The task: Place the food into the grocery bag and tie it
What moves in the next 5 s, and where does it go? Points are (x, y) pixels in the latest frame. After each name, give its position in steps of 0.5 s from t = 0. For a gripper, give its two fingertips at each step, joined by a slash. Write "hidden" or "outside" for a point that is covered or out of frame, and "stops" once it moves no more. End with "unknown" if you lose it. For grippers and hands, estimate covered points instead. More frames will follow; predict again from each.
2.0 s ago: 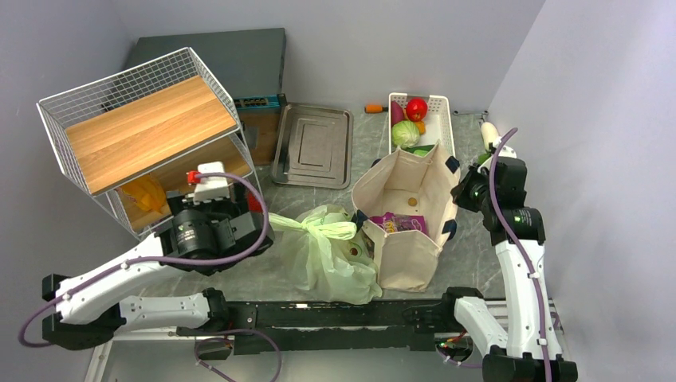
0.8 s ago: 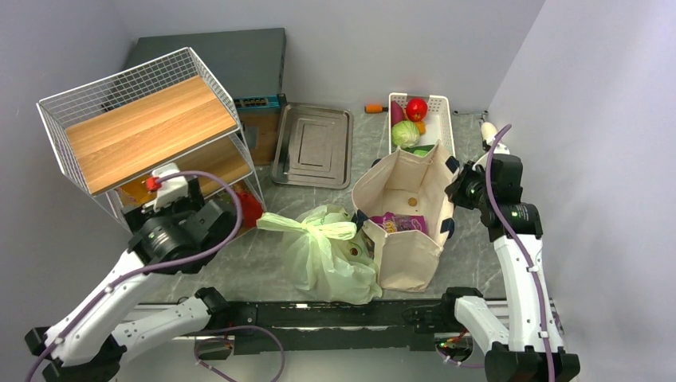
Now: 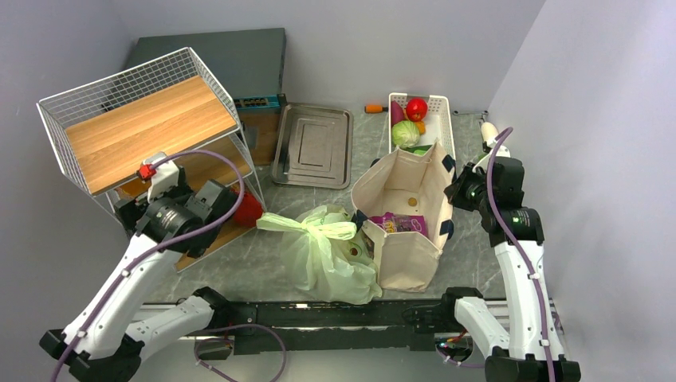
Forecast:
orange snack bag: (144, 190) hidden hidden (132, 192) (132, 191) (140, 188) (143, 187) (141, 186) (136, 181) stops
purple snack bag: hidden (188, 231) (188, 231) (186, 231) (185, 230) hidden hidden hidden (179, 224) stops
robot's left gripper: (117, 213)/(155, 190) (115, 207)/(145, 182) (121, 208)/(147, 180) (123, 204)/(146, 177) (131, 193)/(134, 190) (166, 191)/(166, 191) (153, 209)/(179, 190) (123, 220)/(148, 191) (125, 222)/(145, 189) (137, 208)/(144, 196) (166, 195)/(166, 195)
robot's right gripper: (447, 190)/(447, 190) (443, 190)/(443, 190) (442, 191)/(442, 191) (440, 191)/(440, 191) (440, 191)/(440, 191) (440, 191)/(440, 191) (442, 191)/(442, 191) (436, 191)/(436, 191) stops

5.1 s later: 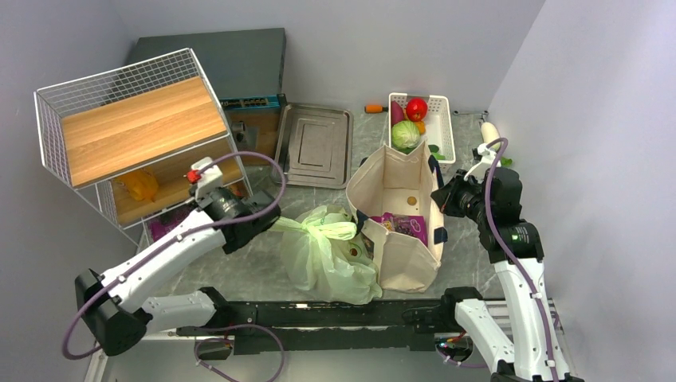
white wire rack with wooden shelves: (150, 151) (150, 151) (150, 151) (150, 151) (150, 151) (150, 151) (150, 151) (150, 151) (150, 151) (165, 151) (187, 152)
red snack bag: (236, 208) hidden (236, 208) (236, 208) (236, 208) (236, 208) (236, 208) (236, 208) (236, 208) (246, 207) (263, 206)
purple snack bag: (176, 225) (176, 225) (176, 225) (176, 225) (176, 225) (176, 225) hidden (176, 225) (176, 225) (189, 226) (207, 227)
robot's left gripper: (190, 194)/(190, 194) (225, 209)/(256, 211) (149, 215)/(192, 207) (123, 222)/(168, 211) (121, 217)/(167, 209) (110, 215)/(155, 206) (141, 166)/(193, 166) (96, 146)/(157, 143) (93, 150)/(154, 147) (115, 168)/(170, 167) (132, 173)/(184, 172)
robot's right gripper: (433, 194)/(434, 194) (435, 194)/(435, 194) (435, 195)/(435, 195) (432, 195)/(432, 195) (430, 195)/(431, 195) (408, 192)/(432, 191) (339, 193)/(357, 175) (253, 153)/(278, 137) (222, 163)/(239, 150) (241, 150)/(241, 149) (279, 151)/(280, 151)

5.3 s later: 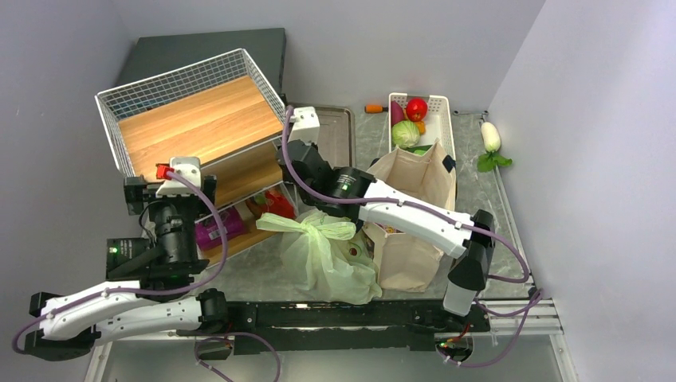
white wire rack with wooden shelves: (200, 152) (224, 148) (229, 149) (225, 152) (226, 151) (226, 151) (230, 148) stops
orange snack bag: hidden (213, 170) (212, 176) (210, 180) (210, 180) (210, 180) (208, 179) (209, 178) (218, 176) (228, 174) (228, 174)
metal tray: (317, 147) (329, 148) (335, 149) (335, 149) (335, 149) (335, 149) (337, 149) stops
red snack bag: (272, 206) (284, 207) (290, 209) (292, 209) (293, 208) (295, 207) (296, 205) (298, 202) stops
purple snack bag: (218, 228) (227, 219) (233, 221) (236, 225) (236, 224) (237, 224) (239, 221) stops
robot's left gripper: (146, 174)/(193, 174) (150, 172)/(198, 174) (161, 189)/(205, 187) (176, 198)/(219, 192) (181, 207)/(221, 200) (176, 207)/(213, 191) (185, 200)/(194, 194) (194, 201)/(199, 198) (202, 199)/(239, 189) (198, 192)/(242, 191) (181, 172)/(223, 182)
robot's right gripper: (290, 153)/(292, 153) (306, 164)/(308, 164) (311, 162)/(312, 162) (313, 161)/(314, 161) (314, 159)/(315, 159) (313, 160)/(314, 160) (315, 158)/(317, 158) (318, 155)/(319, 155) (321, 148)/(322, 147) stops

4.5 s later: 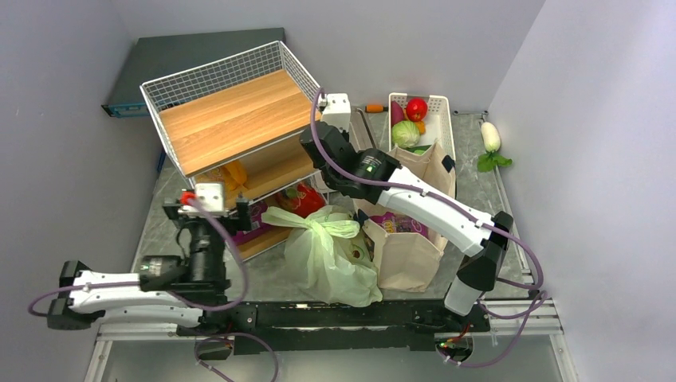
white wire rack with wooden shelves: (233, 146) (232, 146) (223, 146) stops
orange snack bag: (229, 174) (228, 174) (218, 173) (214, 172) (214, 172) (214, 172) (214, 172) hidden (214, 172) stops
robot's left gripper: (196, 190)/(240, 191) (179, 169)/(222, 180) (149, 130)/(198, 146) (163, 117)/(215, 137) (244, 172)/(288, 200) (254, 194)/(292, 210) (241, 181)/(284, 194) (189, 141)/(243, 153) (129, 129)/(188, 135) stops
robot's right gripper: (322, 147)/(323, 147) (319, 148)/(320, 148) (311, 152)/(312, 152) (304, 153)/(306, 153) (305, 153)/(306, 153) (307, 152)/(308, 152) (306, 168)/(332, 161) (281, 206)/(303, 188) (231, 226)/(252, 202) (216, 210)/(241, 183) (204, 201)/(230, 176)

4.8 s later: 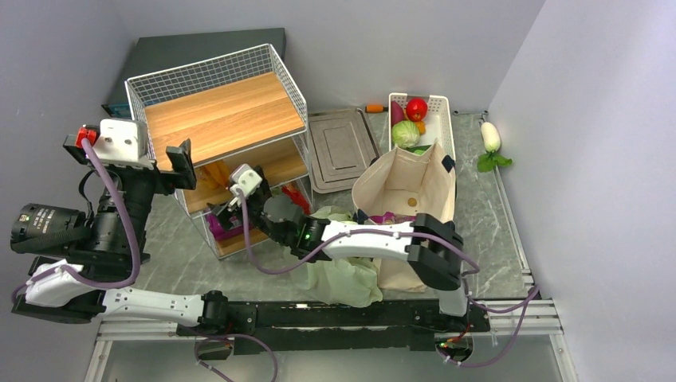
orange snack bag: (214, 172) (214, 172) (215, 173) (224, 177) (244, 189) (297, 201) (346, 175) (398, 160) (403, 178) (409, 187) (413, 188)
robot's left gripper: (131, 131)/(188, 138) (137, 132)/(194, 141) (141, 135)/(197, 144) (142, 135)/(198, 143) (149, 132)/(205, 141) (174, 126)/(231, 138) (189, 124)/(245, 137) (188, 126)/(244, 138) (214, 119)/(266, 139) (285, 140)/(316, 174) (301, 154)/(325, 187)
robot's right gripper: (208, 203)/(234, 177) (202, 182)/(230, 160) (206, 171)/(214, 164) (229, 174)/(230, 174) (250, 196)/(251, 195) (318, 215)/(318, 214) (362, 187)/(363, 186) (413, 169)/(415, 169) (417, 185)/(418, 185) (417, 194)/(418, 194) (422, 188)/(423, 188)

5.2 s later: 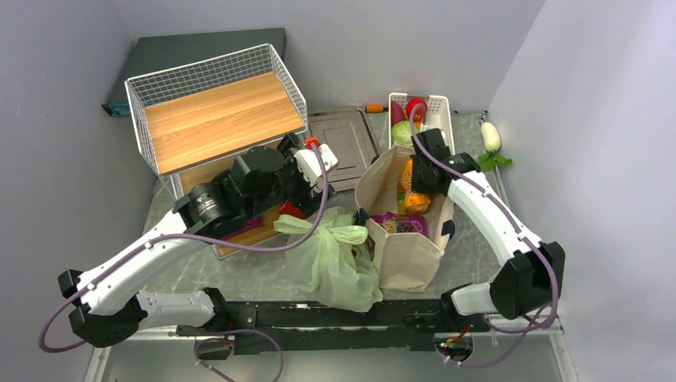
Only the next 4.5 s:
robot's left gripper: (305, 157)/(328, 190) (302, 162)/(325, 192) (295, 158)/(321, 187) (287, 154)/(315, 180) (277, 151)/(308, 175) (274, 152)/(305, 175) (267, 155)/(298, 177) (256, 151)/(290, 169) (249, 151)/(285, 167) (248, 151)/(284, 167)
robot's right gripper: (420, 188)/(421, 188) (411, 186)/(412, 186) (395, 155)/(415, 155) (380, 156)/(408, 150) (339, 196)/(361, 175) (320, 228)/(337, 200) (313, 234)/(332, 205) (321, 238)/(339, 208) (317, 245)/(333, 219) (326, 240)/(328, 237)

